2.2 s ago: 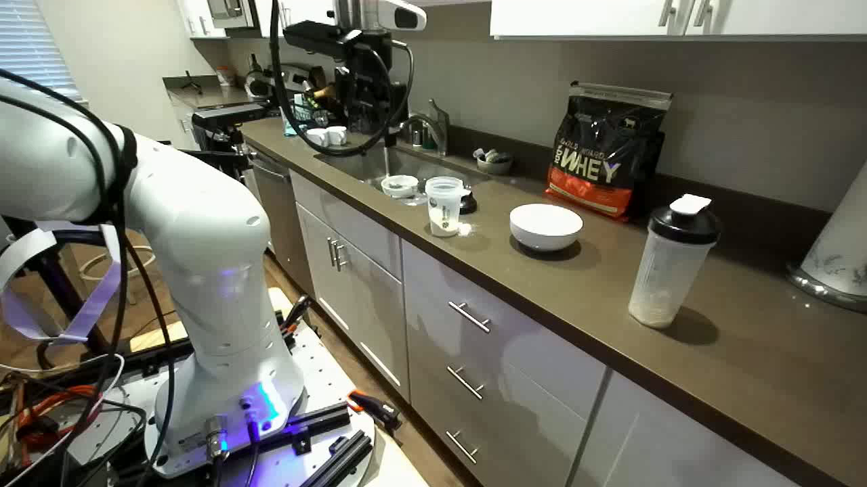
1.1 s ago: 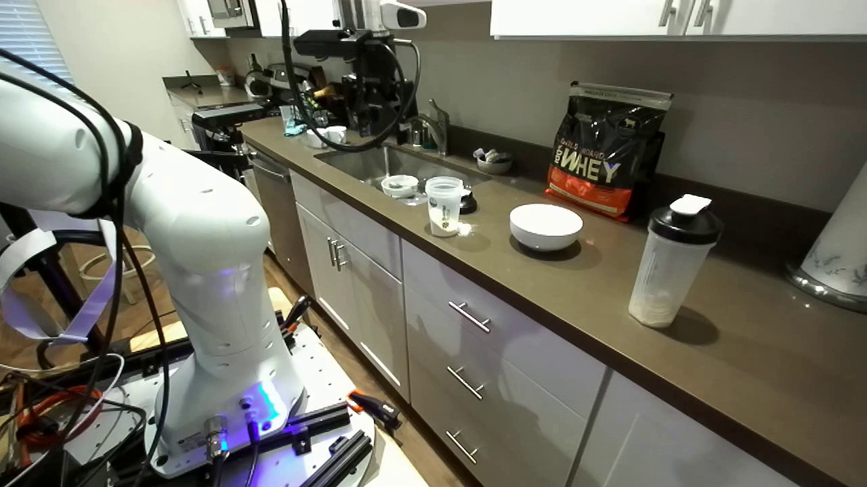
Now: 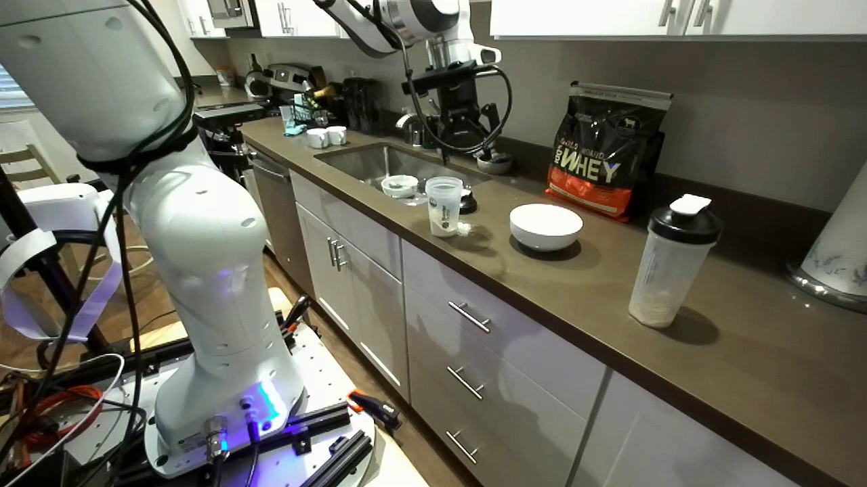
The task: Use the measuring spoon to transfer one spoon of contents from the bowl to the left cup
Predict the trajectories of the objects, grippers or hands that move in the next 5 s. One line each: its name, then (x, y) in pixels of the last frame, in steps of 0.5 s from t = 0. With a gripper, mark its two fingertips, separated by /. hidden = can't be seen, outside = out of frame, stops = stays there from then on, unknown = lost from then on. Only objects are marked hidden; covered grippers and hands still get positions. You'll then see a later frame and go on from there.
gripper: (489, 161)/(451, 165) (502, 170)/(464, 177) (509, 169)/(471, 178) (545, 173)/(506, 187) (553, 193)/(514, 205) (554, 205)/(516, 217) (557, 205)/(518, 217) (560, 211)/(529, 221) (561, 215)/(540, 222) (560, 220)/(540, 226) (552, 227)/(544, 229)

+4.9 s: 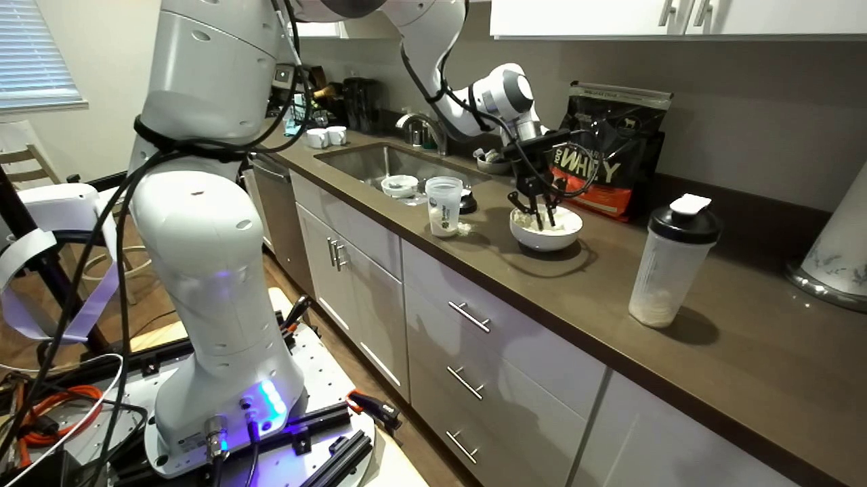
translucent measuring scoop: (547, 222) (547, 222) (549, 222) (551, 220) (554, 218) (558, 211) (563, 206) (570, 203) (574, 204) (572, 209) (571, 215)
gripper: (554, 226)/(543, 229) (551, 227)/(544, 228) (550, 225)/(548, 226) (552, 221)/(550, 222) (556, 214)/(554, 215) (560, 208)/(558, 209) (565, 202)/(563, 203) (574, 203)/(573, 204) (577, 204)/(576, 205) (574, 209)/(572, 211) (572, 218)/(570, 219)

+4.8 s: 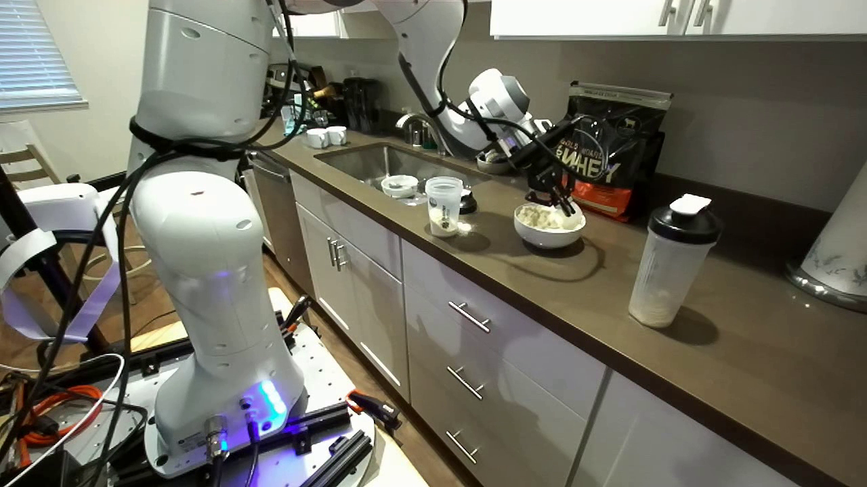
translucent measuring scoop: (570, 214) (572, 216) (573, 203) (570, 201) (569, 201) (567, 206) (563, 214) (557, 221) stops
gripper: (573, 214)/(571, 215) (573, 217)/(571, 218) (577, 201)/(575, 203) (573, 203)/(571, 205) (571, 203)/(570, 205) (569, 209)/(568, 210) (565, 217)/(564, 219) (557, 227)/(555, 229) (554, 229)/(552, 229) (556, 224)/(554, 225) (552, 220)/(550, 221)

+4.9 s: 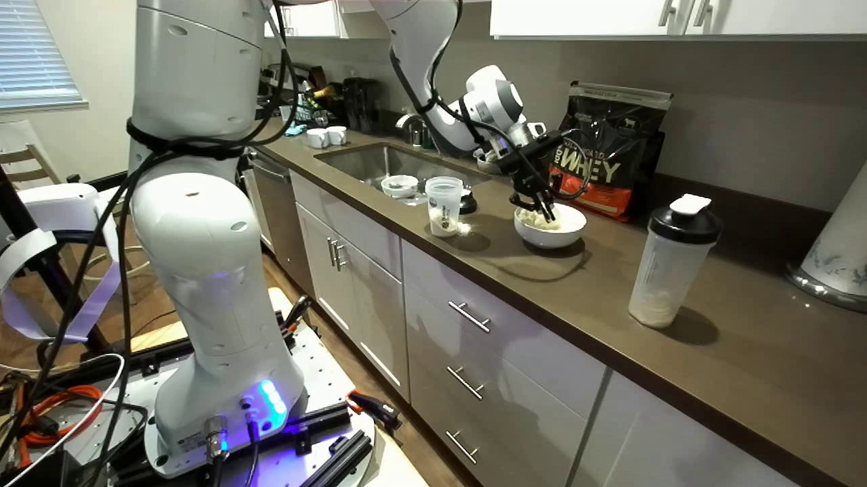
translucent measuring scoop: (553, 219) (553, 220) (551, 221) (545, 222) (538, 222) (532, 222) (534, 222) (541, 223) stops
gripper: (552, 220)/(551, 221) (552, 221)/(550, 222) (553, 223)/(551, 224) (547, 223)/(544, 224) (538, 222)/(536, 222) (530, 222)/(528, 223) (531, 223)/(529, 223) (541, 223)/(539, 224) stops

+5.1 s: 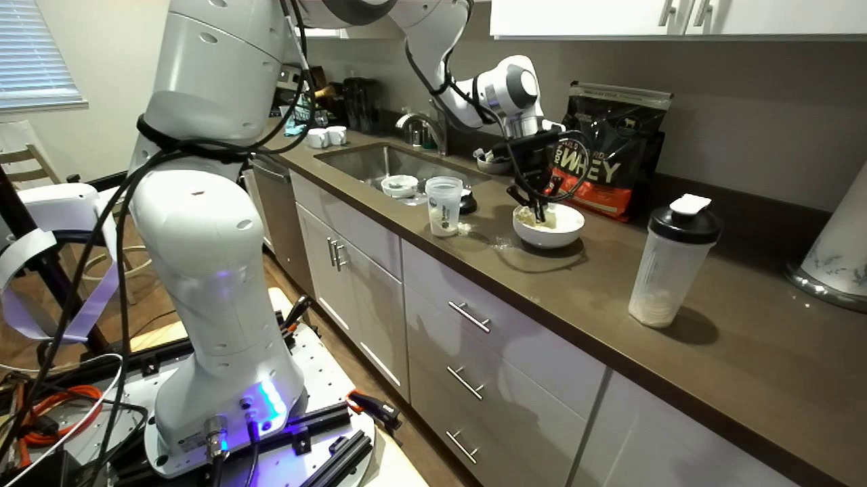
translucent measuring scoop: (545, 221) (540, 221) (536, 221) (538, 223) (542, 223) (546, 222) (549, 220) (552, 217) (554, 210) (551, 202) (547, 198)
gripper: (543, 222)/(541, 222) (539, 221)/(537, 222) (533, 220)/(531, 220) (536, 224)/(534, 224) (539, 227)/(537, 227) (539, 226)/(537, 226) (541, 222)/(539, 221) (546, 217)/(543, 217) (545, 210)/(543, 210) (545, 201)/(543, 201) (538, 198)/(536, 198)

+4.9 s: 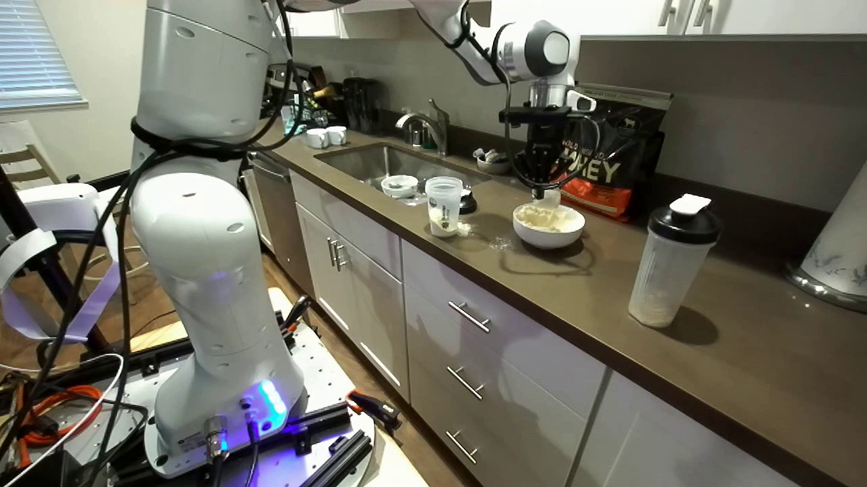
translucent measuring scoop: (549, 199) (543, 194) (538, 180) (530, 167) (513, 164) (498, 165) (484, 166) (470, 168) (468, 168) stops
gripper: (539, 199)/(537, 199) (534, 194)/(532, 193) (531, 181)/(529, 181) (523, 167)/(521, 167) (507, 163)/(505, 163) (489, 165)/(487, 164) (472, 166)/(469, 165) (464, 168)/(462, 168) stops

